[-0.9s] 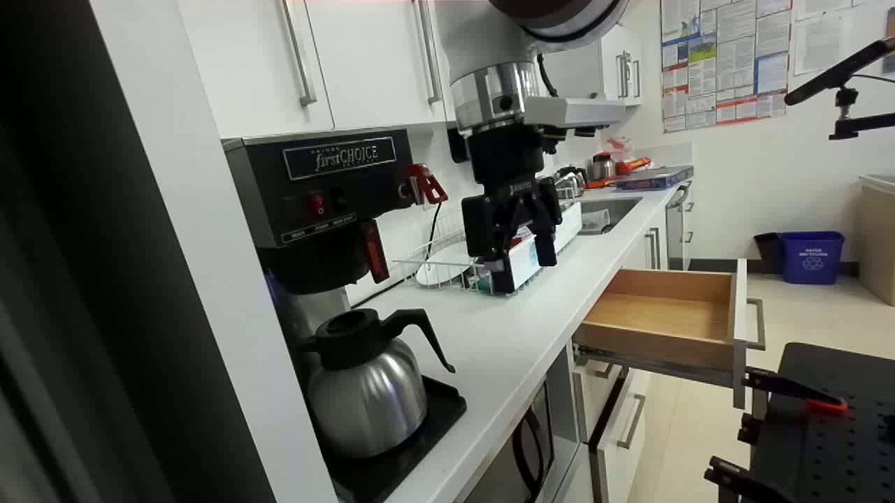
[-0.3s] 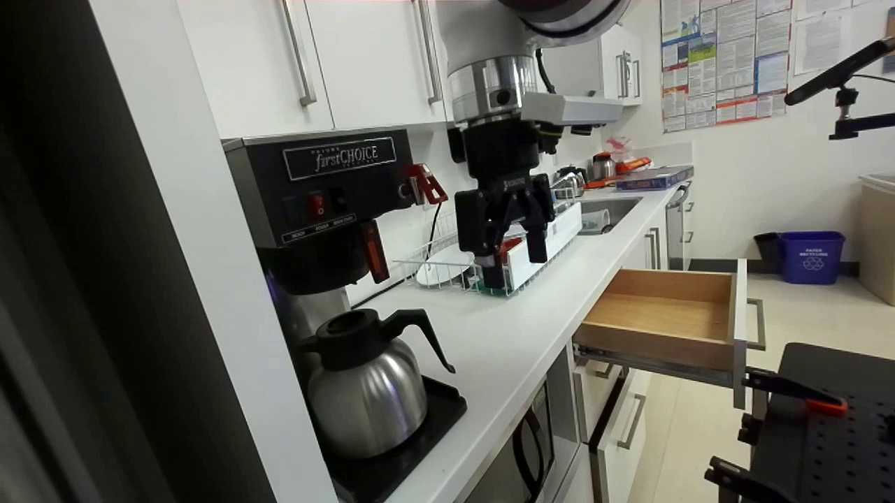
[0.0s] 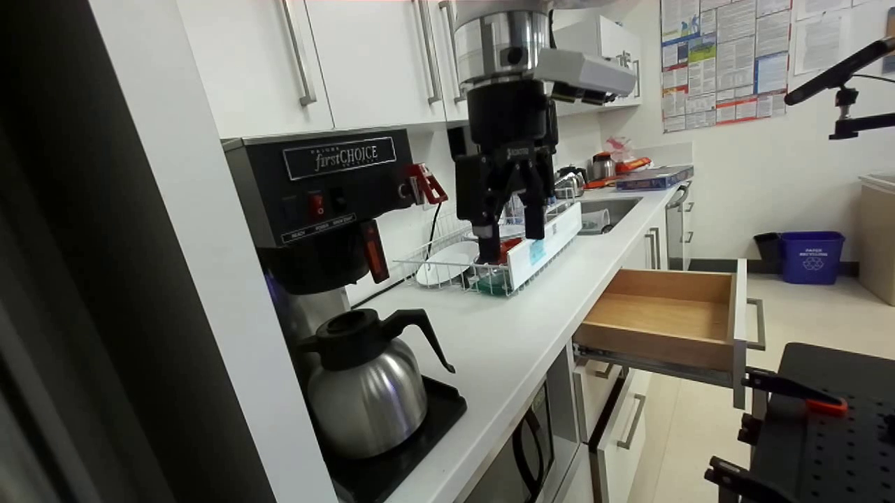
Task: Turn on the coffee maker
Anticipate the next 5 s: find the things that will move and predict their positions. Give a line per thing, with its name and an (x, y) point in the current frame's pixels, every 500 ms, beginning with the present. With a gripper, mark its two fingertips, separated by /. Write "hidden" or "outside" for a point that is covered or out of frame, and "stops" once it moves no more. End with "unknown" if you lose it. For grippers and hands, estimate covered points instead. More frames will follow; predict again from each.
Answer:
gripper: (534, 240)/(494, 260) (512, 199)/(483, 206) (450, 185)/(448, 185) (413, 188)/(412, 188) (408, 185)/(407, 185) (385, 180)/(384, 180) (362, 199)/(361, 199) (338, 201)/(337, 201) (333, 201)/(332, 201) (330, 205)/(329, 205) (327, 205)/(326, 205)

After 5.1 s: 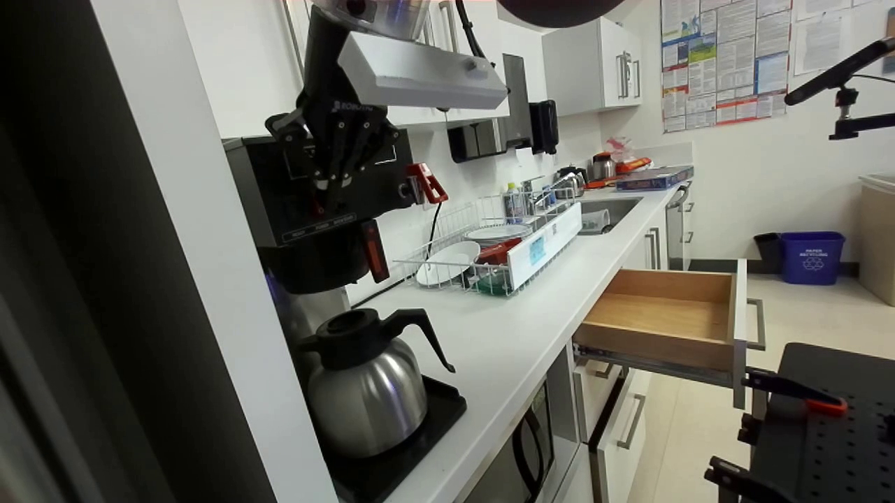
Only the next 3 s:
gripper: (325, 204)/(324, 204) (322, 203)/(321, 203) (333, 191)/(332, 191) (412, 138)/(411, 138) (466, 140)/(465, 140) (491, 150)/(490, 151) unknown

